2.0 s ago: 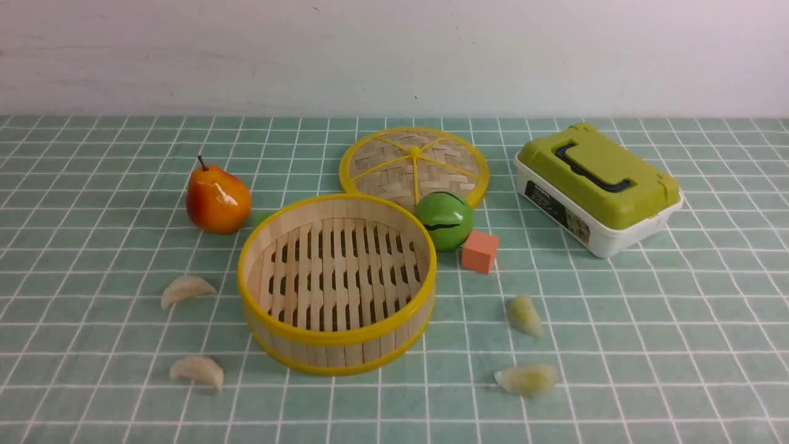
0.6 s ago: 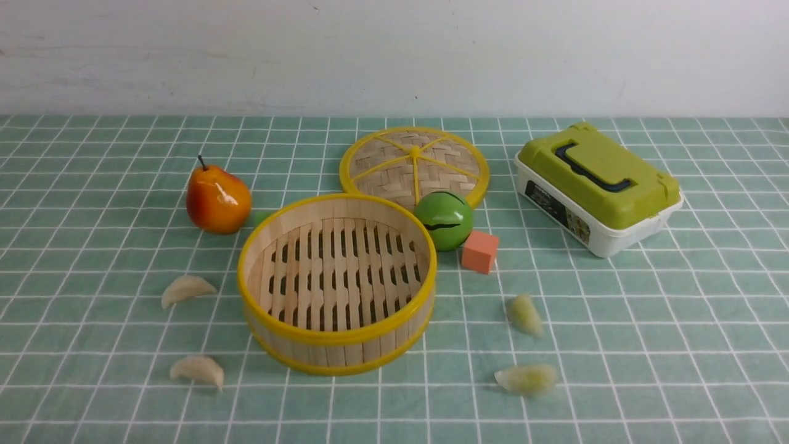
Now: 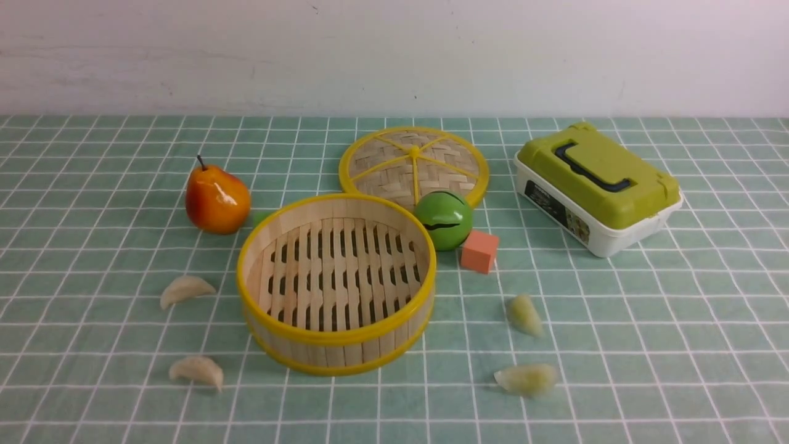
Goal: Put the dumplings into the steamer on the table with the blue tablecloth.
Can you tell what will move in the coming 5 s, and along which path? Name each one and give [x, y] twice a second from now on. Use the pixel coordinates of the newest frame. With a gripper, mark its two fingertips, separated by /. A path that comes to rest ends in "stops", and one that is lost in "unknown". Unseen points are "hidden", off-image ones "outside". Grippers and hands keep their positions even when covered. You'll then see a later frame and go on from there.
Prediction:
white dumpling: [187, 291] [187, 291] [187, 291] [189, 289] [208, 266] [273, 211] [309, 255] [316, 252] stops
white dumpling: [197, 371] [197, 371] [197, 371] [197, 371] [197, 371] [197, 371] [197, 371] [197, 371] [197, 371] [210, 310] [272, 271]
robot's left gripper: outside [8, 252]/[8, 252] [137, 251]/[157, 248] [170, 260]/[201, 278] [181, 276]/[195, 278] [291, 221]/[306, 218] [287, 248]/[324, 243] [135, 219]/[182, 218] [170, 366]/[212, 350] [183, 359]/[201, 354] [320, 211]/[336, 208]
robot's right gripper: outside outside [735, 428]/[736, 427] [723, 428]/[725, 427] [722, 427]/[724, 426] [721, 425]/[724, 423] [717, 423]/[721, 421] [716, 430]/[721, 428] stops

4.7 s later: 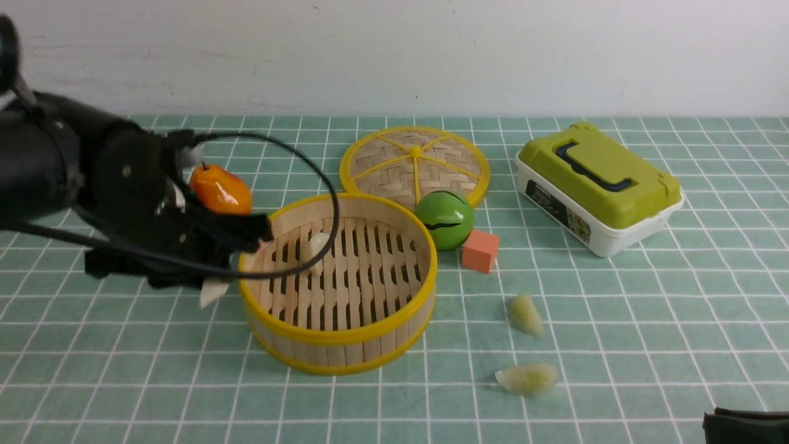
white dumpling: [216, 286] [310, 261] [388, 242] [397, 244] stops
pale green dumpling: [528, 379] [528, 379] [528, 379] [528, 379] [528, 379] [528, 379] [528, 379] [533, 379] [535, 373] [528, 370] [533, 360]
robot's left gripper: [207, 281]/[225, 277] [356, 232]/[370, 229] [356, 252]/[382, 247] [300, 66]/[325, 62] [52, 174]/[67, 178] outside outside outside outside stops
robot's right gripper: [710, 431]/[719, 428] [707, 427]/[717, 424] [706, 428]/[717, 424] outside/[706, 440] [550, 372]/[575, 351] [532, 365]/[538, 357] [587, 407]/[601, 385] [519, 384]/[529, 353] [531, 365]/[532, 364] [519, 338]/[525, 333] [512, 389]/[528, 373]

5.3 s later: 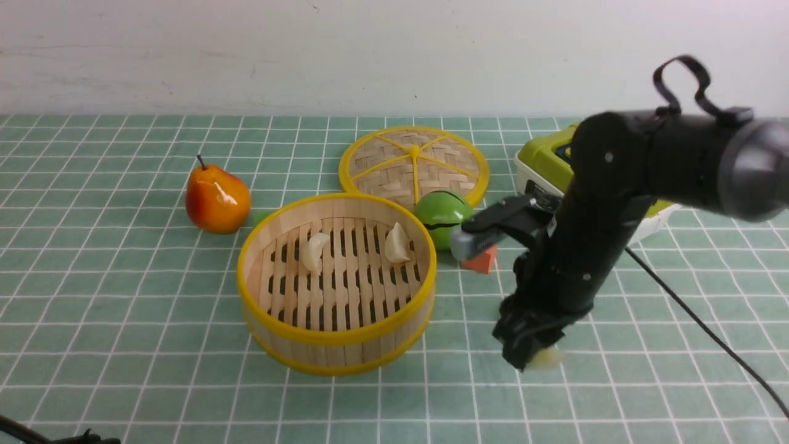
pale green dumpling: [536, 354] hidden hidden hidden hidden [308, 291] stops
pale green dumpling: hidden hidden [525, 314] [524, 310] [521, 304] [496, 297] [435, 288] [375, 279] [362, 277] stops
robot's right gripper: [510, 362]/[528, 346] [306, 271]/[327, 262] [294, 288]/[325, 276] [409, 181]/[440, 167] [506, 328]/[534, 316] [472, 244]/[488, 239] [351, 287]/[368, 280] [369, 287]/[397, 279] [431, 140]/[448, 131] [731, 100]/[731, 100] [785, 349]/[786, 348]

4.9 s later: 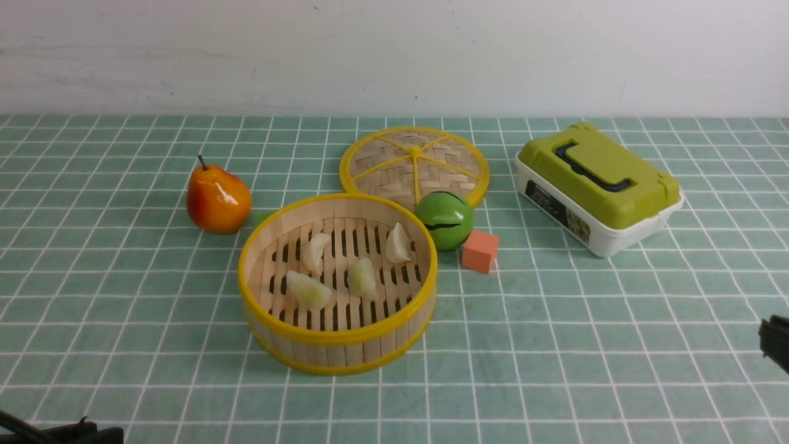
robot's left gripper: [87, 443]/outside [86, 443]/outside [86, 443]/outside outside outside outside outside stops
robot's right gripper: [770, 331]/[771, 330] [777, 427]/[779, 425] outside outside outside stops

